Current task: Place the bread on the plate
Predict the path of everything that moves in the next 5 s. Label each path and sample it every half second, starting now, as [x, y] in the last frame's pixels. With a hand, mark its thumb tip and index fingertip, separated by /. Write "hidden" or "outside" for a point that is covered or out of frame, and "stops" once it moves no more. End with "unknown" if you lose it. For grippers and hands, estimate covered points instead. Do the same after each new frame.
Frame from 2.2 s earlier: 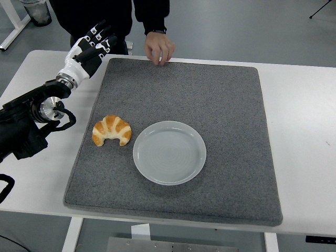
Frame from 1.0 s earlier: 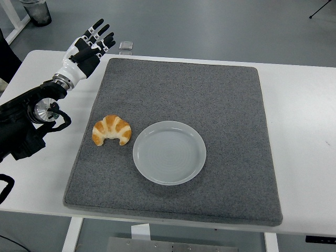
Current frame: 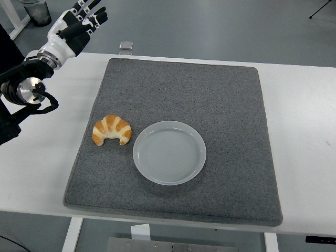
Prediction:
croissant bread: [111, 129] [111, 129] [111, 129] [111, 129] [111, 129] [111, 129] [111, 129] [111, 129] [111, 129] [113, 121] [112, 113]
black and white robot hand: [107, 14]/[92, 0] [129, 20]/[113, 0] [129, 57]/[125, 17] [114, 101]/[125, 61] [99, 124]/[119, 88] [112, 131]/[131, 94] [108, 143]/[126, 107] [114, 143]/[129, 108] [116, 141]/[130, 108] [120, 130]/[131, 113] [119, 121]/[129, 107]

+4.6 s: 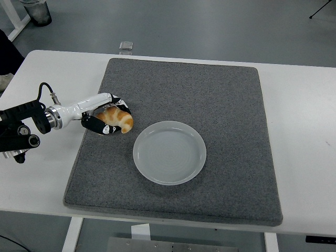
croissant bread: [114, 120] [111, 110] [60, 58] [87, 2] [131, 60] [168, 113] [174, 141] [170, 147] [167, 145] [165, 143] [166, 142]
black and white robot hand: [121, 128]/[131, 114] [118, 119]/[128, 105] [70, 65]/[76, 50] [95, 5]/[103, 0] [137, 67]/[150, 58] [172, 123]/[189, 110] [178, 150]/[194, 138] [175, 155]/[189, 143] [172, 154]/[186, 141] [170, 154]/[185, 135] [169, 158]/[190, 124]

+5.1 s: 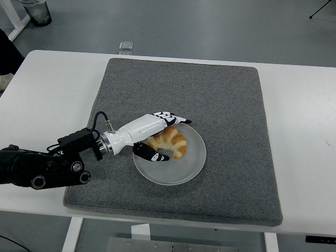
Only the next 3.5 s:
black and white robot hand: [169, 158]/[191, 122] [177, 116]/[190, 69] [161, 49]/[159, 4] [125, 15]/[116, 0] [123, 36]/[114, 18] [121, 50]/[112, 30] [119, 49]/[110, 28] [117, 45]/[107, 22]

